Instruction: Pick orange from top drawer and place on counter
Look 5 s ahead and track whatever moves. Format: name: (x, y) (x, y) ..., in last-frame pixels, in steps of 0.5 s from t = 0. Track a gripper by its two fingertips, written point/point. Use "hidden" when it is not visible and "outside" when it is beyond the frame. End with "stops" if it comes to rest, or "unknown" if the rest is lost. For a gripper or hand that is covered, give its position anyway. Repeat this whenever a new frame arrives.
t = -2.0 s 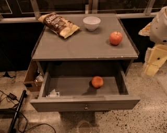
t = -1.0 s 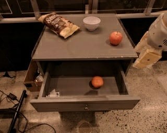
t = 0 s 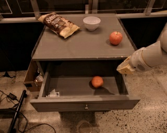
robot gripper: (117, 70)/(120, 66) (117, 72)/(120, 68) (117, 77)/(120, 74) (113, 81)/(115, 77) (107, 86)/(114, 76) (102, 91)/(112, 73) (99, 90)/(109, 74) (96, 91)/(106, 73) (94, 91)/(104, 74) (93, 90)/(101, 74) (92, 87)/(99, 75)

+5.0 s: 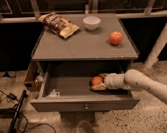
orange: (97, 82) (98, 82) (99, 82) (100, 79) (102, 70) (102, 70) (101, 63) (97, 53) (91, 44) (87, 41) (86, 39)
robot gripper: (92, 87)/(99, 75) (92, 86)/(98, 75) (93, 86)/(99, 75) (95, 84)/(100, 73) (96, 76)/(102, 63) (96, 76)/(102, 63) (95, 70)/(102, 55) (91, 60)/(97, 45) (86, 51)/(91, 37) (82, 47)/(87, 34) (81, 45)/(86, 33)

